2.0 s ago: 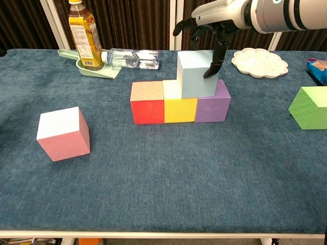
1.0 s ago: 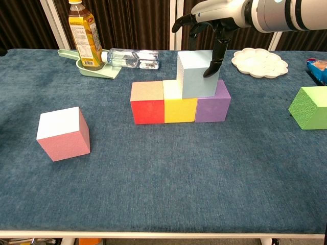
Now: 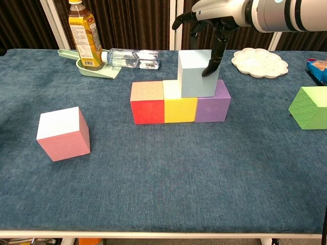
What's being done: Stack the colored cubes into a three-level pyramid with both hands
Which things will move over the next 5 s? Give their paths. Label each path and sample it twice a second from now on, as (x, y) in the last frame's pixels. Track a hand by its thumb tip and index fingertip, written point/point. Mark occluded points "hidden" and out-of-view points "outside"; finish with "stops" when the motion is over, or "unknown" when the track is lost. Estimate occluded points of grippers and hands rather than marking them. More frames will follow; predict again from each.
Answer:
left robot hand: outside outside outside outside outside outside outside outside outside (0, 125)/(27, 63) (36, 147)/(63, 83)
right robot hand: (203, 76)/(173, 29) (201, 76)/(171, 29) (202, 74)/(173, 26) (202, 74)/(175, 26) (200, 76)/(173, 27) (199, 76)/(172, 28) (198, 77)/(172, 29) (200, 80)/(172, 32) (202, 77)/(173, 29) (225, 49)/(202, 4) (263, 23)/(244, 0)

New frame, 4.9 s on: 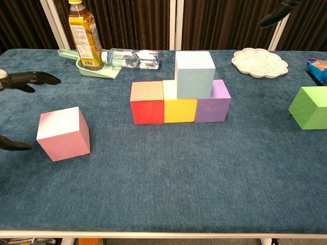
pink cube: (64, 133) (64, 133) (65, 128) (58, 105) (97, 65) (139, 72) (141, 71) (149, 73) (152, 74) stops
left robot hand: (31, 147)/(60, 82) (58, 145)/(72, 87) (60, 139)/(72, 82) (51, 114)/(64, 58) (87, 70)/(110, 14) (135, 77)/(154, 29) (137, 74)/(153, 30) (147, 76)/(159, 32) (149, 76)/(161, 34) stops
right robot hand: (260, 25)/(240, 0) (278, 16)/(261, 0) (282, 17)/(264, 0) (307, 6)/(289, 0) outside outside outside outside outside outside outside

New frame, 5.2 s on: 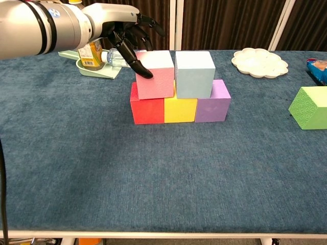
left robot hand: (152, 77)/(163, 35) (153, 77)/(165, 36) (154, 78)/(166, 37) (154, 78)/(166, 37) (155, 78)/(166, 39) (156, 79)/(168, 38) (156, 78)/(170, 37) (157, 78)/(170, 38) (156, 79)/(170, 39) (152, 81)/(168, 38) (118, 78)/(133, 31)

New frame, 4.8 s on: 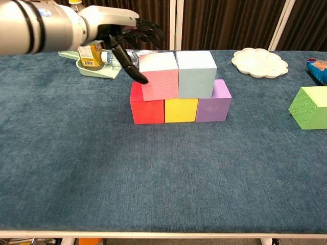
left robot hand: (147, 82)/(163, 37) (75, 73)/(89, 22) (61, 84)/(70, 32) (98, 98)/(100, 49) (115, 102)/(115, 54) (125, 103)/(125, 57) (132, 104)/(132, 58) (135, 104)/(136, 59) (134, 104)/(135, 59) (102, 81)/(103, 29) (47, 66)/(47, 8)

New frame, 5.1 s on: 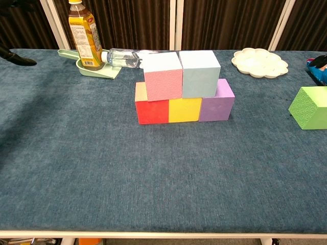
green cube: (314, 108) (313, 98) (286, 49) (220, 21) (194, 35) (188, 36) (186, 36) (183, 36) (178, 37) (177, 41) (176, 42)
left robot hand: (36, 63)/(35, 5) (21, 69)/(20, 10) (1, 70)/(0, 13) outside outside outside outside outside outside outside outside
right robot hand: (326, 115)/(309, 65) (325, 102)/(297, 53) (301, 54)/(271, 2) (232, 21)/(200, 0) (202, 36)/(172, 0) (195, 37)/(165, 0) (191, 35)/(162, 0) (187, 35)/(158, 0) (182, 35)/(154, 0) (181, 38)/(152, 0) (180, 40)/(151, 0)

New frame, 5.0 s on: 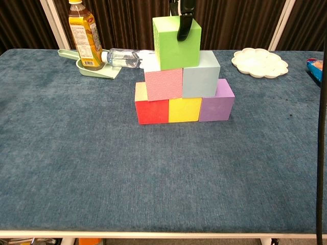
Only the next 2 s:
right robot hand: (180, 40)/(151, 0) (179, 45)/(151, 5) (189, 39)/(158, 0) outside outside

